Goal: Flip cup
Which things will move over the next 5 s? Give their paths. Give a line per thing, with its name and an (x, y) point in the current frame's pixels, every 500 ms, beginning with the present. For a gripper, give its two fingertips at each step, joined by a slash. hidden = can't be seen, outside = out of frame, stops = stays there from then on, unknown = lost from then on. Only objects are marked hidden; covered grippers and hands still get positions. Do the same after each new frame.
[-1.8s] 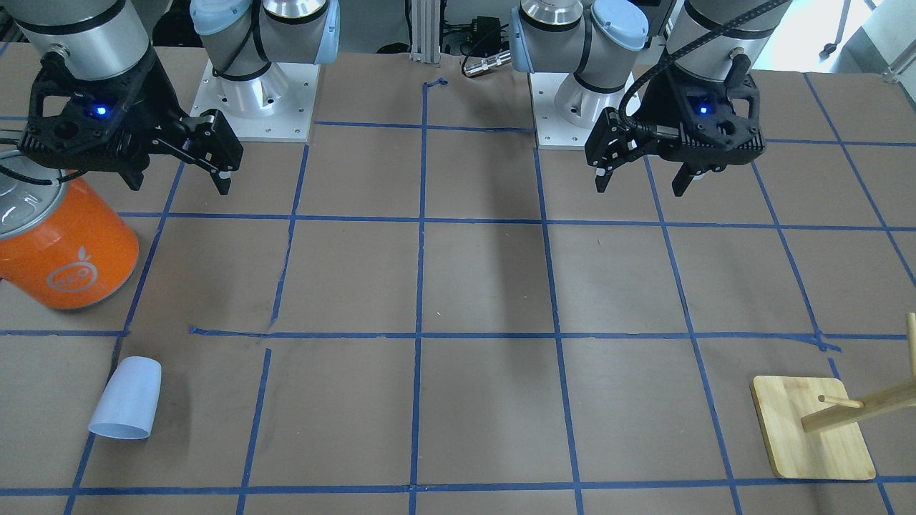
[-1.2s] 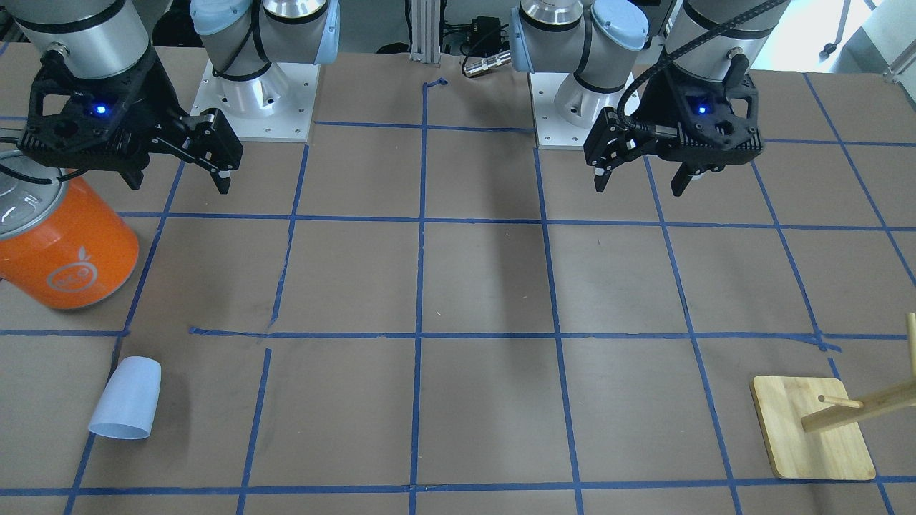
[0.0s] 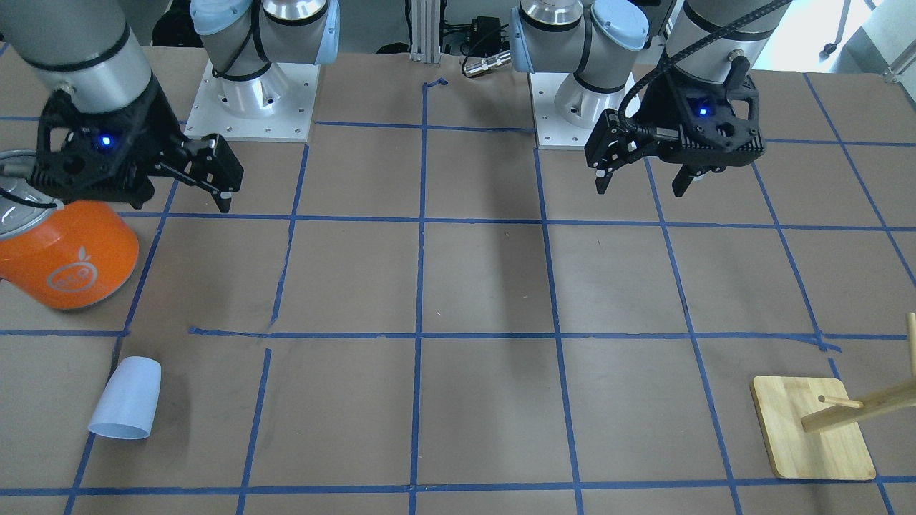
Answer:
light blue cup: (127, 398) (127, 398) (127, 398) (128, 398) (131, 401) (134, 404) (136, 408) (137, 414) (138, 419) (152, 418) (155, 415)
robot's right gripper: (223, 211)/(144, 207) (190, 300)/(117, 298) (176, 350)/(110, 352) (174, 369)/(110, 372) (176, 384)/(113, 388) (169, 396)/(106, 399) (164, 409)/(109, 408) (146, 406)/(119, 410) (137, 393)/(137, 393) (146, 403)/(136, 406) (175, 423)/(142, 429)

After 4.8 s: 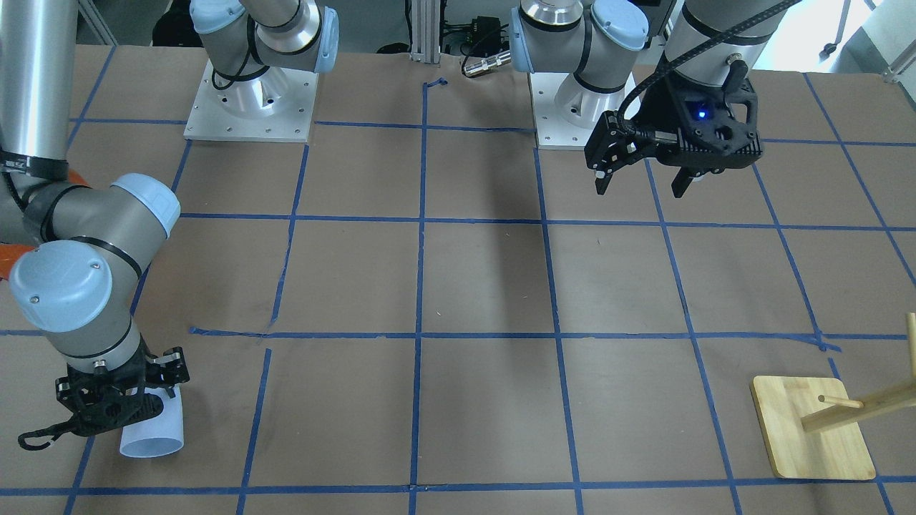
light blue cup: (152, 418) (161, 412) (171, 406) (180, 401) (245, 387) (310, 373) (373, 375) (435, 376) (460, 375) stops
robot's right gripper: (166, 419)/(137, 425) (180, 422)/(148, 428) (169, 431)/(155, 434) (190, 401)/(177, 408) (260, 384)/(251, 394) (342, 380)/(339, 392) (431, 389)/(431, 399) (463, 384)/(463, 394) (465, 378)/(464, 388) (466, 354)/(462, 401) (460, 353)/(454, 402)

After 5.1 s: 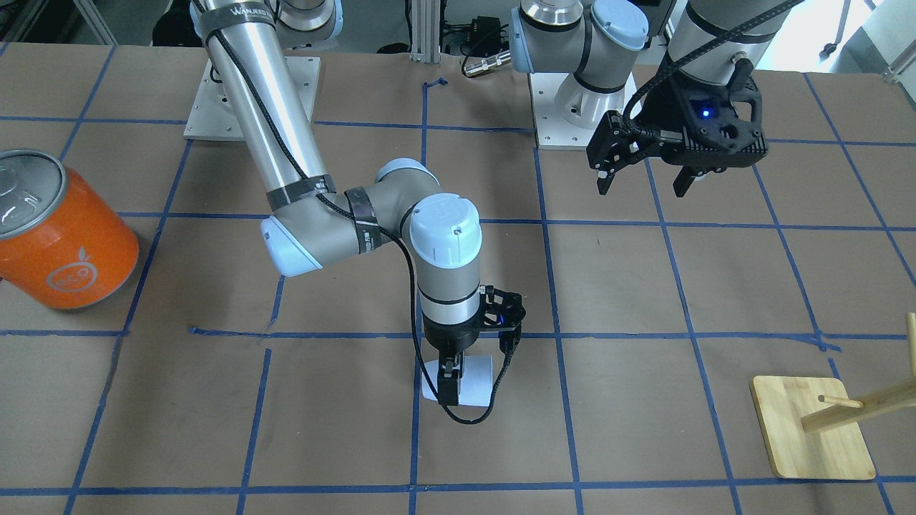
robot's left gripper: (672, 194)/(603, 192) (672, 198)/(603, 197) (672, 200)/(603, 199) (671, 200)/(603, 200) (650, 219)/(585, 216) (587, 282)/(534, 273) (550, 343)/(505, 334) (523, 370)/(486, 362) (498, 368)/(469, 364) (487, 365)/(463, 361) (470, 362)/(455, 360)
robot's right gripper: (456, 351)/(450, 400) (396, 326)/(375, 380) (274, 283)/(223, 337) (181, 236)/(93, 262) (185, 226)/(99, 221) (210, 225)/(132, 219) (215, 230)/(138, 224) (216, 233)/(140, 228) stops

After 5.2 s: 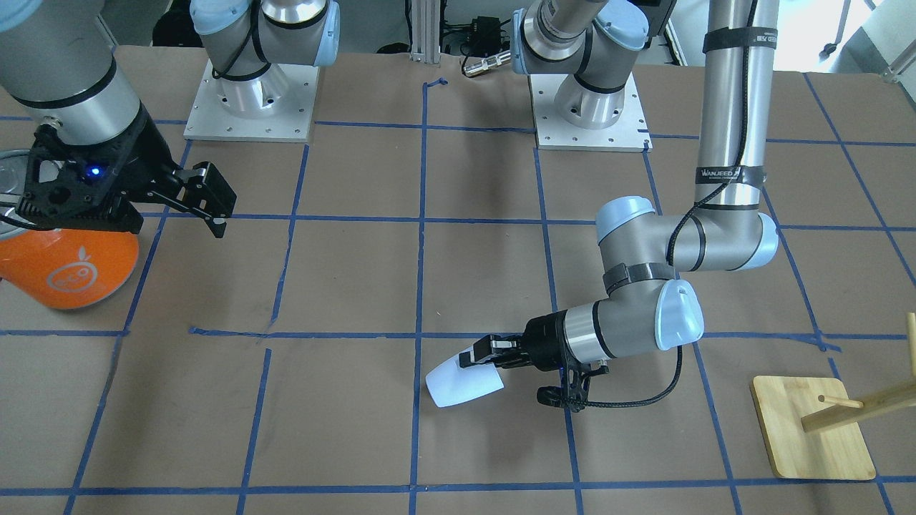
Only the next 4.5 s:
light blue cup: (464, 381) (490, 375) (557, 378) (616, 385) (638, 401) (643, 405) (648, 408) (652, 408) stops
robot's left gripper: (467, 362)/(459, 361) (482, 360)/(478, 360) (534, 361)/(531, 361) (608, 372)/(604, 372) (626, 392)/(622, 392) (638, 395)/(634, 394) (639, 396)/(627, 395) (689, 380)/(628, 375) (683, 260)/(610, 263) (628, 184)/(561, 184)

